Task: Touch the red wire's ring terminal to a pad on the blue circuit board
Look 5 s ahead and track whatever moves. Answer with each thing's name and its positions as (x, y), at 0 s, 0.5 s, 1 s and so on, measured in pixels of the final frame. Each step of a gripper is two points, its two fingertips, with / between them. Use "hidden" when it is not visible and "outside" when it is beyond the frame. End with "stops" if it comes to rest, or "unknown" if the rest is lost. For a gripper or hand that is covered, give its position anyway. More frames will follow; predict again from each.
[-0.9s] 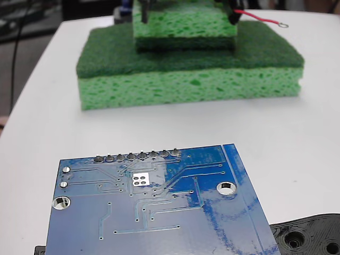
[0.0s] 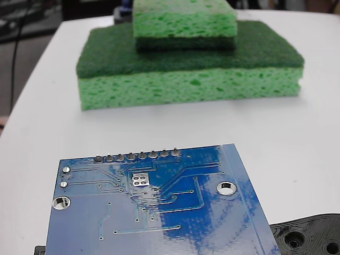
red wire with ring terminal: hidden (157, 20) (129, 52) (116, 87) (125, 110) (134, 132) (132, 146) (125, 149) (125, 149) hidden hidden
black gripper: outside outside (3, 47)/(123, 54) (8, 53)/(127, 64) (18, 64)/(134, 80) (27, 75)/(141, 96) (29, 86)/(139, 107) (27, 90)/(134, 112) (28, 91)/(135, 112) outside outside

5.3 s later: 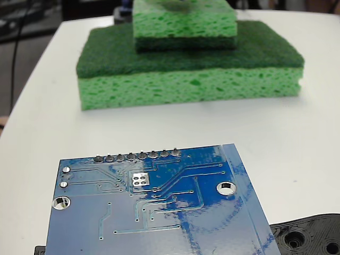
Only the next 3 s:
red wire with ring terminal: hidden (273, 6) (260, 18) (262, 18) stops
black gripper: outside (159, 22)/(245, 15) (144, 25)/(232, 23) (146, 25)/(234, 24) stops

